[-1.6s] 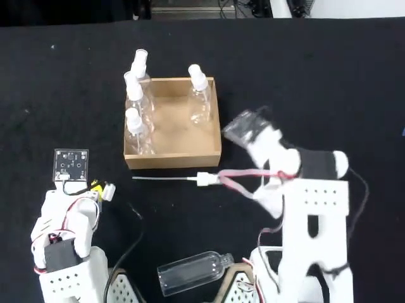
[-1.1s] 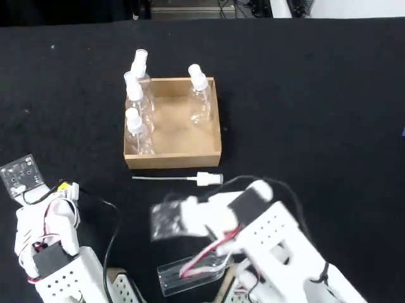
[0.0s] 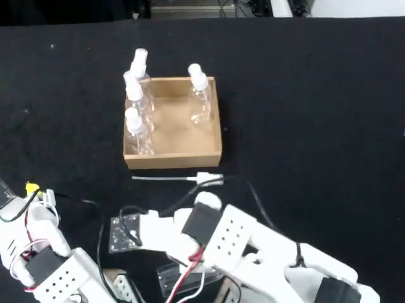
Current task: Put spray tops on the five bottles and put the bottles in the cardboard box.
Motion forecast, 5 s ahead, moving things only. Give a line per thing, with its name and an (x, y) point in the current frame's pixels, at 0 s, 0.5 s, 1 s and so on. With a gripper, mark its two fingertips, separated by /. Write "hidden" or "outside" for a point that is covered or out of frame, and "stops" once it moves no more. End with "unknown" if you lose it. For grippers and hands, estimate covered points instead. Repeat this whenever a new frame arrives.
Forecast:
clear plastic bottle: (194, 273) (194, 273) (194, 273) (194, 273) (194, 273) (194, 273) (194, 273) (194, 273) (190, 266) (157, 237) (146, 232)
left gripper: (24, 202)/(30, 184) (22, 203)/(28, 185) (20, 203)/(25, 186) (73, 192)/(89, 188) (121, 194)/(143, 203) (170, 219)/(187, 241) (195, 247)/(210, 274) (190, 259)/(203, 284) (188, 254)/(199, 277) (156, 223)/(173, 244) (143, 218)/(159, 240)
right gripper: (187, 253)/(188, 234) (195, 235)/(201, 215) (203, 216)/(215, 197) (284, 184)/(300, 176) (348, 170)/(367, 171) (380, 187)/(398, 193) outside outside outside outside (378, 184)/(397, 190)

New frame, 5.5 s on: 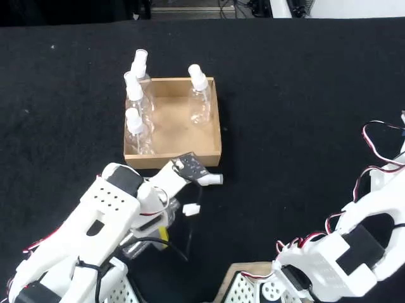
clear plastic bottle: (149, 229) (145, 225) (143, 227) (141, 229) (141, 228) (142, 226) (143, 223) (140, 225) (149, 220) (143, 211) (118, 195)
left gripper: (143, 217)/(162, 237) (136, 216)/(155, 235) (134, 217)/(153, 237) (132, 219)/(150, 239) (131, 219)/(150, 239) (131, 219)/(150, 237) (130, 218)/(151, 236) (129, 218)/(146, 238) (138, 212)/(152, 234) (131, 205)/(147, 224) (105, 193)/(126, 206)
right gripper: (378, 184)/(397, 190) (378, 184)/(397, 190) (378, 184)/(397, 190) (378, 184)/(397, 190) (378, 184)/(397, 190) (378, 184)/(397, 190) (378, 184)/(397, 190) (378, 184)/(397, 190) (372, 178)/(391, 182) (302, 178)/(321, 170) (229, 190)/(246, 175)

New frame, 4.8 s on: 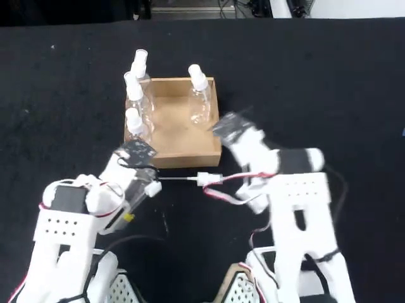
clear plastic bottle: (130, 200) (101, 187) (99, 181) (97, 175) stops
white spray top with tube: (189, 179) (189, 179) (189, 179) (189, 179) (189, 178) (189, 178) (188, 185) (195, 197) (194, 202) (190, 203) (190, 203)
left gripper: (116, 196)/(135, 212) (87, 189)/(111, 196) (85, 184)/(110, 189) (83, 181)/(109, 182) stops
right gripper: (242, 188)/(258, 173) (211, 194)/(227, 177) (206, 192)/(222, 175) (201, 190)/(217, 173) (200, 190)/(215, 172) (201, 187)/(212, 173) (200, 195)/(210, 183) (205, 209)/(214, 197) (207, 212)/(218, 200) (201, 213)/(216, 197) (197, 214)/(212, 198)

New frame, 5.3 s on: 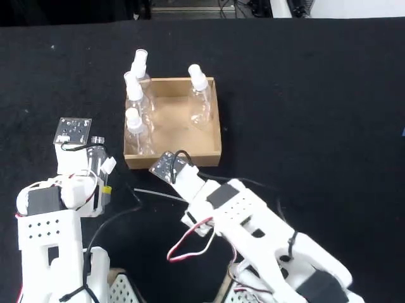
clear plastic bottle: (97, 175) (97, 175) (97, 175) (96, 172) (95, 166) stops
white spray top with tube: (190, 203) (195, 206) (259, 197) (302, 185) (322, 175) (341, 182) (358, 198) (359, 205) (359, 213) (351, 223) (350, 225)
left gripper: (83, 181)/(109, 182) (83, 181)/(109, 182) (83, 181)/(109, 182) (83, 178)/(108, 179) (82, 172)/(108, 174) stops
right gripper: (197, 213)/(208, 201) (205, 219)/(213, 208) (269, 211)/(277, 200) (304, 199)/(309, 187) (310, 187)/(310, 173) (322, 190)/(321, 175) (336, 203)/(339, 189) (337, 208)/(340, 194) (336, 213)/(342, 200) (332, 213)/(343, 204) (333, 213)/(345, 205)

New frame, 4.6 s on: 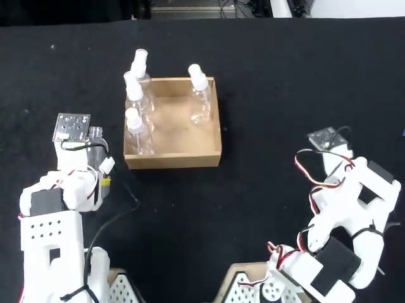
clear plastic bottle: (95, 165) (95, 165) (95, 165) (95, 165) (90, 145) (82, 114) (128, 121) (175, 127) (222, 134) (227, 148) (232, 162)
white spray top with tube: (349, 225) (350, 225) (349, 224) (341, 202) (316, 145) (282, 74) (301, 64) (321, 53) (340, 42) (339, 50) (338, 58)
left gripper: (82, 172)/(108, 174) (82, 172)/(108, 174) (82, 172)/(108, 174) (82, 171)/(108, 173) (77, 154)/(103, 155) (68, 126)/(96, 127) (115, 126)/(143, 134) (162, 125)/(189, 142) (208, 124)/(235, 149) (215, 136)/(240, 163) (221, 148)/(244, 178)
right gripper: (332, 213)/(344, 205) (333, 213)/(345, 205) (332, 212)/(344, 204) (325, 187)/(339, 180) (303, 125)/(324, 124) (273, 50)/(302, 57) (294, 38)/(324, 47) (315, 27)/(347, 37) (336, 15)/(370, 27) (332, 27)/(369, 38) (329, 38)/(369, 49)

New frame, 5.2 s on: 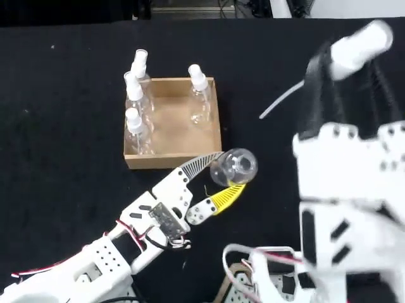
clear plastic bottle: (234, 167) (222, 155) (219, 152) (218, 153) (218, 154) (218, 153) (219, 154) (221, 156) (223, 157) (226, 161) (229, 165)
white spray top with tube: (337, 61) (320, 113) (280, 116) (248, 110) (230, 121) (219, 131) (219, 132) (221, 134) (223, 135) (227, 140) (232, 143)
left gripper: (224, 152)/(246, 184) (210, 147)/(241, 168) (207, 147)/(239, 165) (207, 148)/(238, 166) (207, 147)/(238, 165) (207, 147)/(237, 165) (207, 147)/(238, 165) (209, 149)/(240, 167) (211, 150)/(242, 169) (213, 153)/(245, 173) (216, 157)/(247, 177)
right gripper: (327, 43)/(368, 54) (301, 101)/(352, 112) (261, 107)/(308, 110) (231, 101)/(272, 97) (217, 109)/(252, 98) (210, 136)/(248, 110) (224, 161)/(264, 137) (202, 170)/(260, 138) (199, 169)/(260, 138) (202, 169)/(251, 138) (205, 166)/(259, 136)

